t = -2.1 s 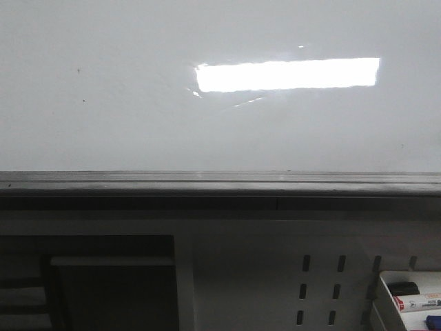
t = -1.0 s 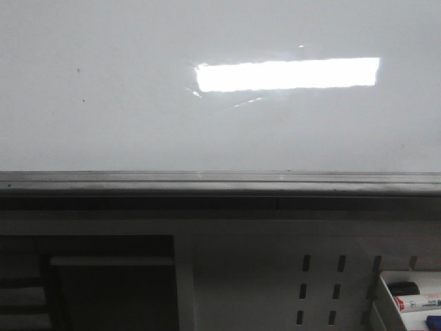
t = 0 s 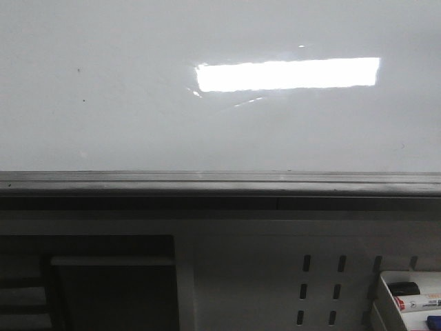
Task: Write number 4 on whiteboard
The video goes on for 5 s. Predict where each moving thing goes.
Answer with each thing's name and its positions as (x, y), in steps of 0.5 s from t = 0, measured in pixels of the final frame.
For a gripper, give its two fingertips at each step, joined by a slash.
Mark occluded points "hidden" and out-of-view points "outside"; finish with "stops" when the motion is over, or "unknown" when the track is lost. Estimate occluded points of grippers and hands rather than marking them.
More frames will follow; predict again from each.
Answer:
black whiteboard marker wrapped in tape: hidden hidden hidden hidden hidden hidden hidden hidden (15, 3) (183, 31) (205, 26)
robot's left gripper: outside outside outside outside outside outside outside outside outside (190, 29)/(194, 33) (213, 18)/(216, 22)

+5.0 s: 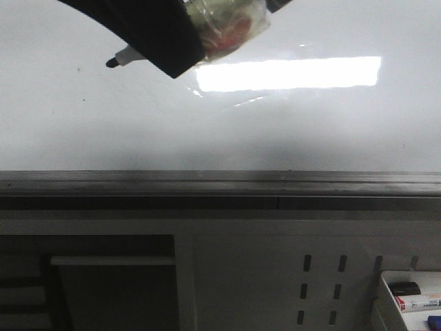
black whiteboard marker wrapped in tape: (205, 26) (205, 26) (205, 27) (270, 10) (349, 27) (274, 28) (251, 44) (250, 52) (288, 32) (261, 22) (259, 10)
robot's left gripper: (213, 18)/(216, 22) (213, 18)/(216, 23) (213, 19)/(215, 24) outside outside outside outside outside outside outside outside
robot's right gripper: outside outside outside outside outside outside outside (236, 67)/(245, 67) outside (286, 101)/(294, 101) outside

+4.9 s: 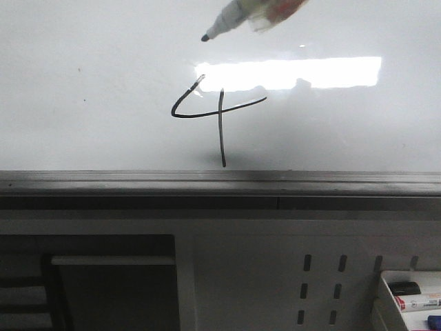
black whiteboard marker wrapped in tape: (257, 10) (265, 8) (269, 9) (271, 12) hidden hidden hidden hidden hidden hidden hidden
robot's left gripper: outside outside outside/(285, 4) (279, 4)/(282, 7) outside outside outside outside outside outside outside

